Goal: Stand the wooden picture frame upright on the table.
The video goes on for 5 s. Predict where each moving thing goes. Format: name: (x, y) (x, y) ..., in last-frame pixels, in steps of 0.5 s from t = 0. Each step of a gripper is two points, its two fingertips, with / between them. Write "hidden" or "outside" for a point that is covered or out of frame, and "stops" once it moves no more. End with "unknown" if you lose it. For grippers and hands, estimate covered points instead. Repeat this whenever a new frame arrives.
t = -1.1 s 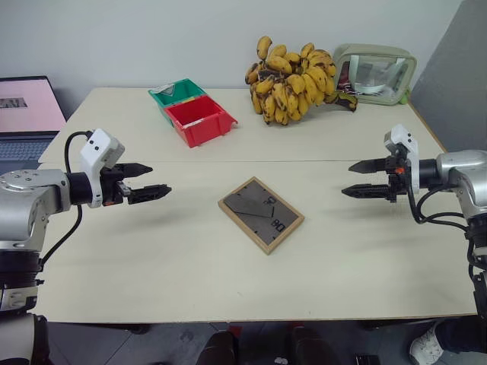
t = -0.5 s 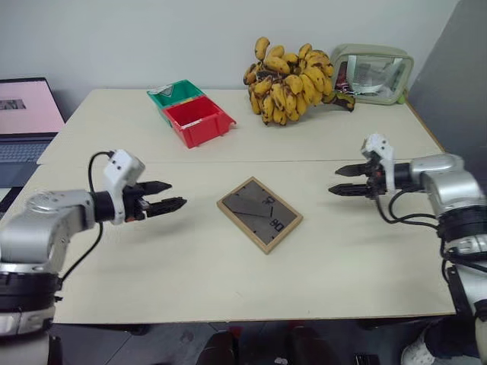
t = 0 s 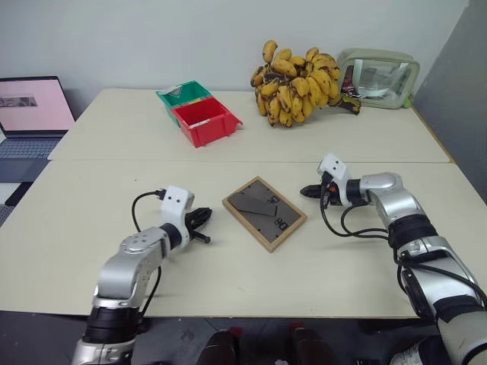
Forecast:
wooden picture frame: (262, 214) (262, 213) (262, 211) (262, 211) (259, 215) (256, 211) (253, 206) (228, 175) (232, 175) (243, 176) (258, 181)
left gripper: (211, 212)/(209, 209) (224, 209)/(223, 207) (228, 209)/(226, 209) (232, 212)/(227, 219) (256, 220)/(248, 227) (258, 221)/(252, 227) (261, 222)/(256, 228) (236, 196)/(232, 201) (237, 197)/(233, 202) (246, 199)/(241, 203) (258, 204)/(253, 208)
right gripper: (300, 192)/(301, 190) (304, 207)/(306, 205) (310, 210)/(312, 207) (299, 204)/(301, 202) (282, 211)/(284, 208) (290, 208)/(291, 206) (297, 205)/(299, 203) (310, 174)/(315, 165) (254, 172)/(262, 151) (228, 176)/(243, 150) (269, 161)/(275, 162)

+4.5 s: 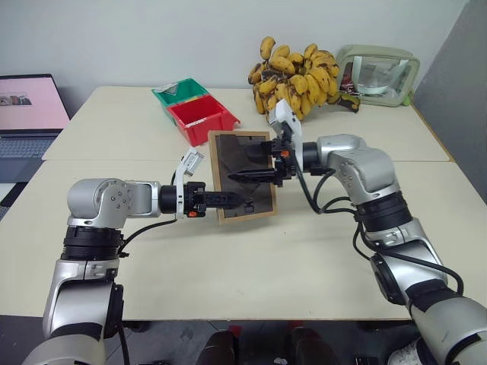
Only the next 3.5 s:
wooden picture frame: (243, 176) (258, 181) (272, 186) (275, 191) (274, 187) (270, 175) (264, 170) (259, 167)
left gripper: (246, 199)/(241, 203) (258, 204)/(253, 208) (270, 208)/(265, 212) (272, 214)/(266, 217) (251, 205)/(245, 208) (221, 190)/(212, 189) (223, 201)/(203, 190) (222, 204)/(196, 186)
right gripper: (228, 176)/(243, 150) (269, 161)/(275, 162) (310, 145)/(306, 173) (286, 160)/(286, 179) (281, 168)/(282, 177) (278, 165)/(280, 176) (266, 177)/(271, 177) (259, 189)/(269, 178)

